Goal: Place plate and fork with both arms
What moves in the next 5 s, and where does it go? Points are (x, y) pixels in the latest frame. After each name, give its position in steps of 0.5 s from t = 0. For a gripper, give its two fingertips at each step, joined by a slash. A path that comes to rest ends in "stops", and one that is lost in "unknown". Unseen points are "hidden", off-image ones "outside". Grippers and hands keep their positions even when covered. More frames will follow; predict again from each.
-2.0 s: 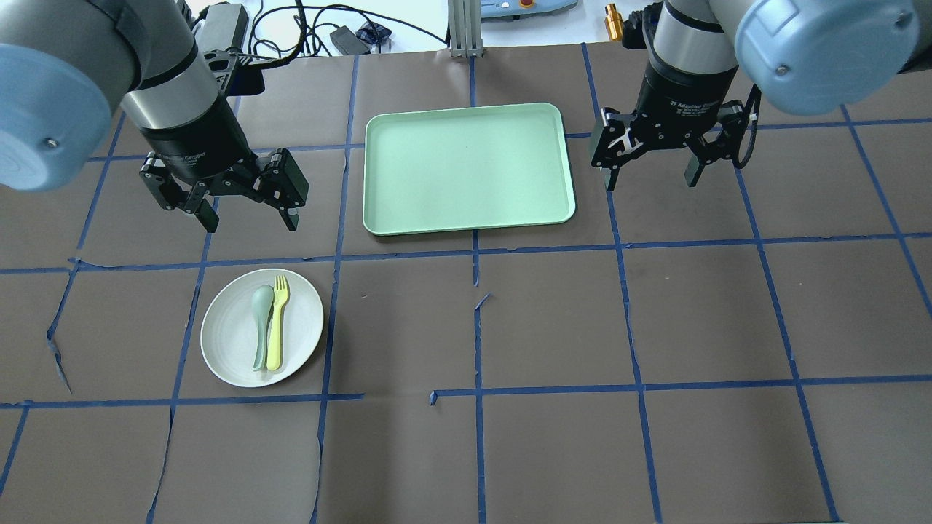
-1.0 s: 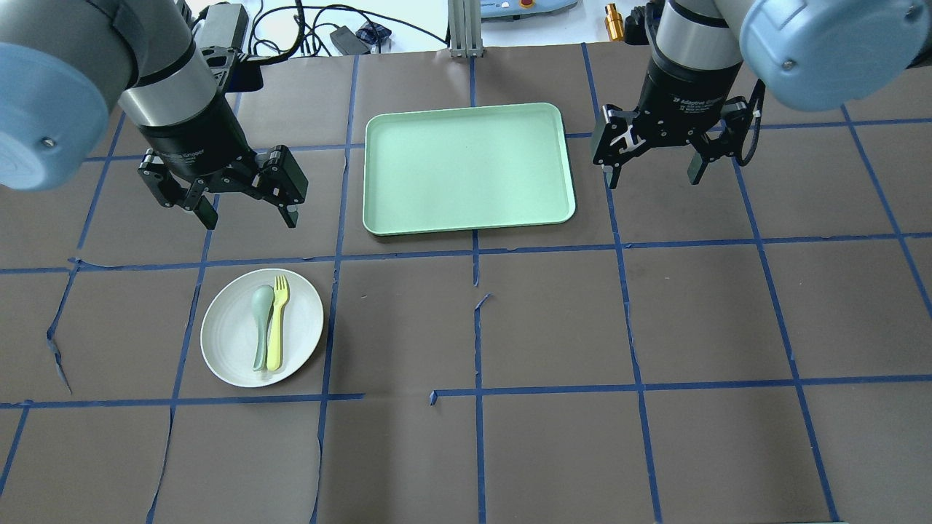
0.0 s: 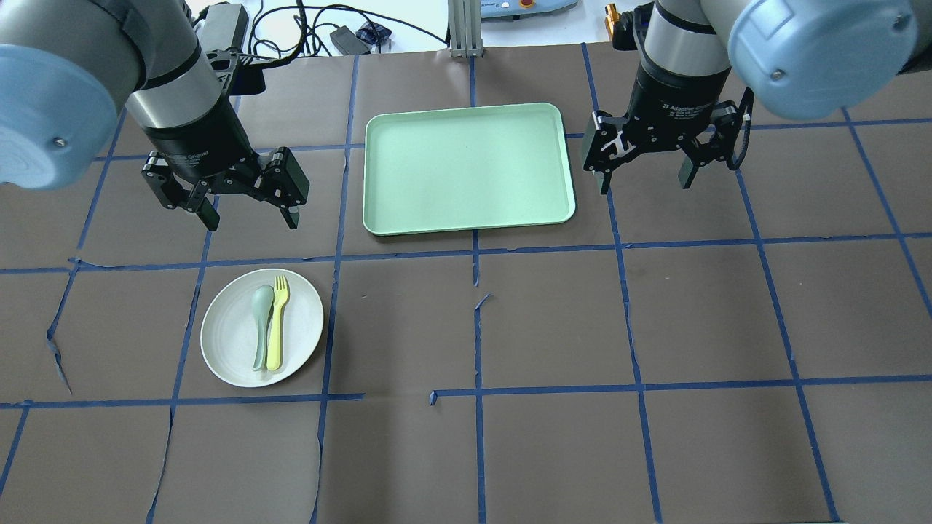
robot's left gripper: (220, 226)/(293, 224) (222, 227)/(294, 225) (205, 230)/(277, 224) (192, 241)/(261, 233) (162, 252)/(227, 246) (150, 289)/(203, 288) (176, 318)/(214, 319) (194, 329)/(224, 330) (203, 332)/(227, 333) (215, 331)/(220, 331) (212, 317)/(215, 317)

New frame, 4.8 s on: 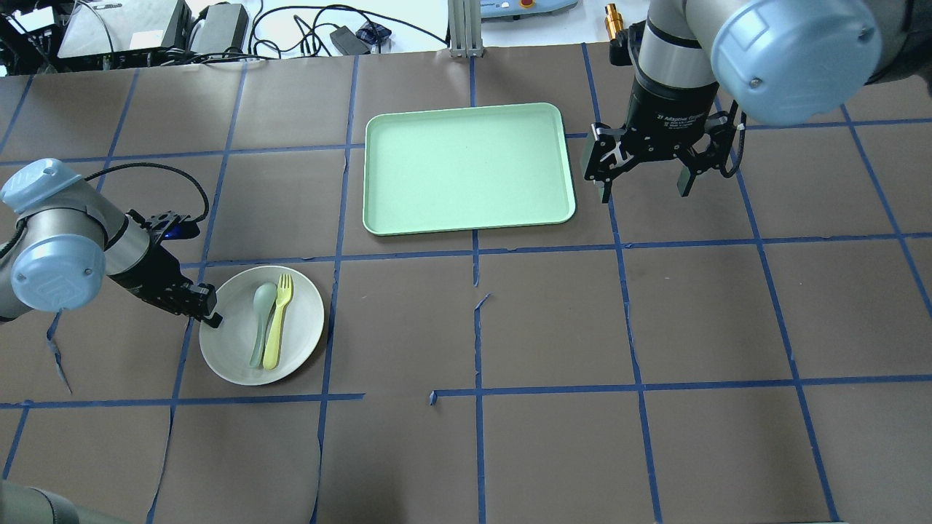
white round plate: (262, 325) (270, 294) (279, 264) (325, 228) (404, 187) (462, 160) (468, 163) stops
yellow fork: (277, 322) (286, 292) (294, 261) (340, 226) (415, 185) (472, 160) (479, 163) stops
pale green spoon: (262, 322) (270, 292) (279, 263) (324, 227) (400, 187) (458, 163) (464, 165) stops
robot's left gripper: (214, 324)/(219, 324) (208, 311)/(210, 311) (211, 289)/(213, 289) (283, 219)/(285, 218) (375, 175)/(377, 174) (414, 170)/(416, 169) (421, 169)/(423, 168) (413, 164)/(437, 157) (354, 153)/(399, 147) (281, 170)/(336, 167) (240, 191)/(298, 188)
robot's right gripper: (608, 197)/(680, 191) (609, 196)/(681, 190) (613, 195)/(685, 189) (615, 195)/(688, 188) (614, 197)/(686, 190) (613, 200)/(684, 194) (613, 201)/(684, 194) (615, 194)/(686, 187) (612, 168)/(679, 158) (564, 141)/(624, 138) (520, 136)/(568, 133)

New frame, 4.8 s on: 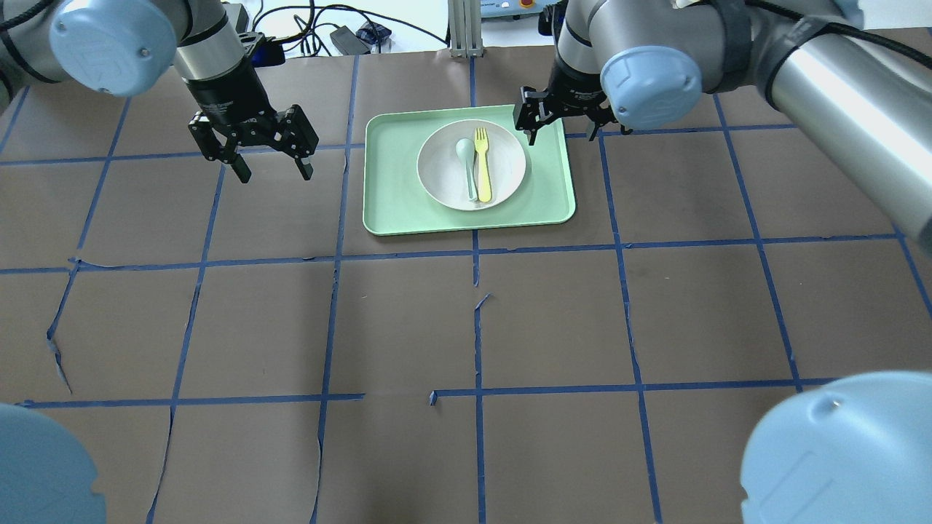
yellow fork: (482, 164) (482, 164) (482, 164) (482, 164) (482, 164) (482, 164) (483, 163) (486, 158) (490, 154) (494, 142) (540, 118)
robot's left gripper: (250, 181)/(308, 178) (235, 197)/(294, 196) (237, 209)/(296, 207) (238, 212)/(297, 211) stops
robot's right gripper: (534, 139)/(589, 135) (510, 137)/(546, 135) (497, 141)/(528, 141) (481, 144)/(509, 145) (481, 151)/(507, 152) (483, 159)/(505, 159) (482, 164)/(505, 165) (484, 166)/(503, 166) (491, 165)/(495, 165) (494, 141)/(498, 142) (538, 106)/(542, 106)

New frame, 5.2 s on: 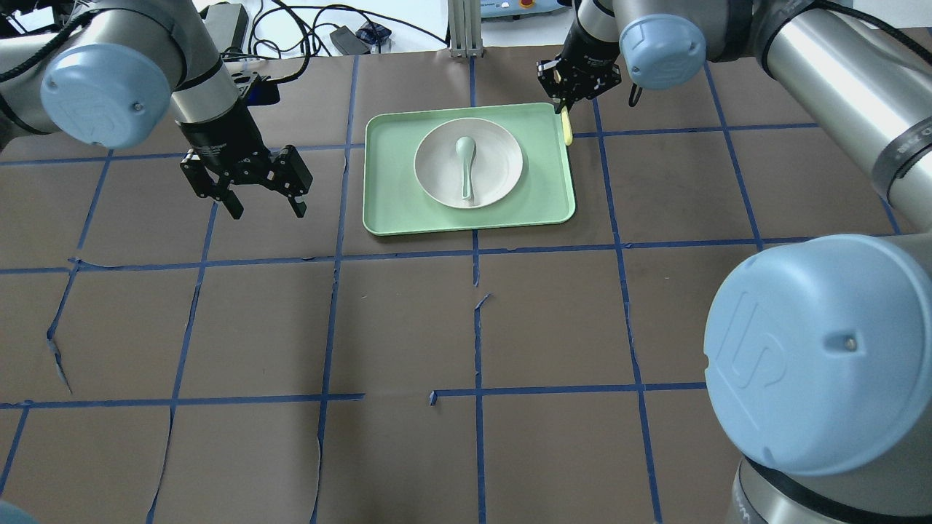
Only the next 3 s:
yellow fork: (564, 111) (559, 125) (554, 139) (549, 153) stops
robot's left gripper: (243, 216)/(301, 214) (247, 221)/(306, 218) (249, 227)/(307, 225) (248, 225)/(306, 223) (241, 209)/(302, 205) (226, 196)/(291, 194) (210, 197)/(278, 198)
robot's right gripper: (559, 109)/(564, 109) (541, 136)/(545, 137) (537, 150)/(542, 151) (539, 142)/(578, 146) (595, 125)/(653, 121) (632, 139)/(704, 128) (608, 152)/(682, 142)

